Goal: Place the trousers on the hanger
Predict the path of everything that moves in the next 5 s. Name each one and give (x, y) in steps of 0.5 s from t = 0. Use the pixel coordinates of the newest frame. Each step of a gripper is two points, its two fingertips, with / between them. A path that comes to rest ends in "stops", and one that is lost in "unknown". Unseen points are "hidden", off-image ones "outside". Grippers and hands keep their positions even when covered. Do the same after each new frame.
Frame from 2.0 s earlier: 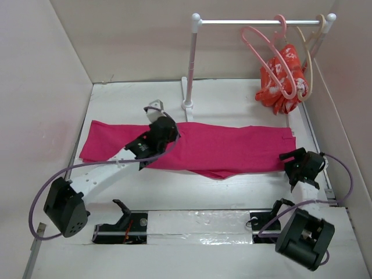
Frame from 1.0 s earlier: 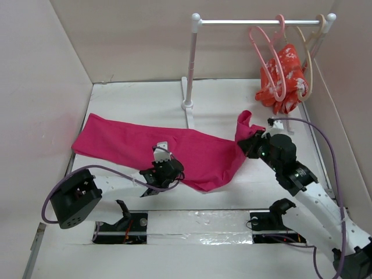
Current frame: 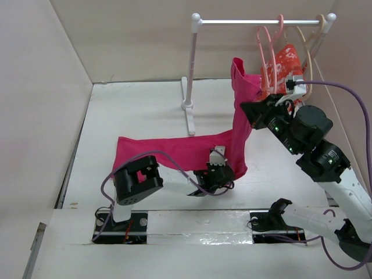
magenta trousers: (203, 137) (190, 148) (169, 157) (164, 160) stops
pink plastic hanger: (270, 59) (270, 59) (269, 59) (268, 59) (268, 59) (268, 59) (268, 59) (261, 71) (254, 86) (246, 100) (231, 131)
robot's left gripper: (223, 172)/(226, 172) (162, 127)/(170, 124) (119, 128)/(126, 123) (137, 139)/(146, 133) (177, 159)/(182, 158) (183, 154)/(185, 154) (189, 143)/(193, 143) (187, 142)/(192, 143) (185, 143)/(196, 144) (185, 143)/(196, 144) (213, 123)/(228, 125)
robot's right gripper: (240, 103)/(240, 103) (212, 107)/(212, 107) (126, 139)/(137, 133) (177, 155)/(177, 155) (204, 186)/(204, 186) (210, 158)/(210, 158) (259, 74)/(278, 81) (273, 79)/(274, 79) (274, 77)/(274, 77) (256, 116)/(256, 116) (238, 157)/(238, 157)

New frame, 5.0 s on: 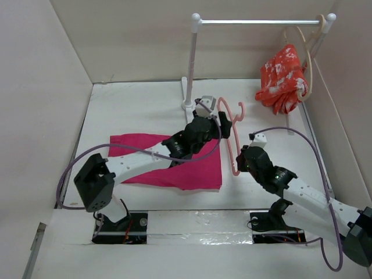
magenta trousers: (164, 160) (164, 160) (164, 160) (164, 160) (164, 160) (164, 160) (177, 158) (200, 156) (205, 156) (197, 159) (201, 154)
pink plastic hanger: (231, 131) (231, 135) (235, 137) (228, 144) (222, 151) (220, 155) (214, 157) (204, 161) (196, 162) (193, 160) (196, 151)
robot's left gripper: (216, 121)/(231, 123) (234, 117)/(249, 119) (237, 119)/(240, 119) (221, 130)/(223, 130) (211, 141)/(213, 140) (206, 146)/(208, 145) (202, 147)/(204, 147) (191, 151)/(193, 151) (182, 151)/(185, 151) (187, 146)/(189, 146) (195, 136)/(198, 136)
robot's right gripper: (237, 158)/(237, 158) (237, 160)/(237, 160) (238, 160)/(238, 160) (229, 162)/(242, 162) (227, 159)/(229, 159) (214, 159)/(221, 159) (218, 158)/(218, 158) (249, 148)/(249, 148) (255, 148)/(255, 148) (244, 146)/(256, 150) (193, 170)/(203, 167)

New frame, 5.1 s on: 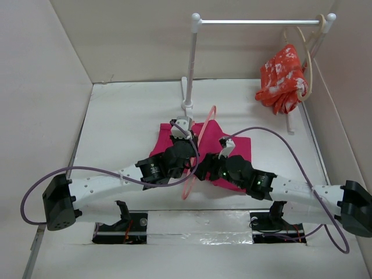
magenta trousers: (202, 153) (201, 155) (202, 153) (200, 145) (214, 125) (228, 102) (227, 88) (228, 83) (233, 78) (230, 84) (227, 83)
pink plastic hanger: (197, 149) (196, 148) (198, 146) (201, 133) (217, 106) (232, 79) (233, 65) (234, 61) (239, 55) (238, 58) (239, 59)
robot's left gripper: (195, 136)/(197, 136) (195, 134)/(197, 134) (195, 131)/(197, 132) (193, 115)/(209, 116) (171, 110)/(188, 111) (165, 137)/(181, 137) (169, 137)/(185, 138) (170, 137)/(185, 138) (170, 137)/(185, 138) (169, 137)/(185, 138) (167, 136)/(183, 136)
robot's right gripper: (190, 168)/(200, 166) (189, 165)/(197, 164) (181, 165)/(185, 164) (187, 155)/(189, 155) (207, 130)/(207, 130) (221, 84)/(221, 85) (222, 73)/(222, 74) (224, 70)/(224, 71) (229, 65)/(230, 67) (230, 59)/(234, 68) (233, 85)/(245, 87)

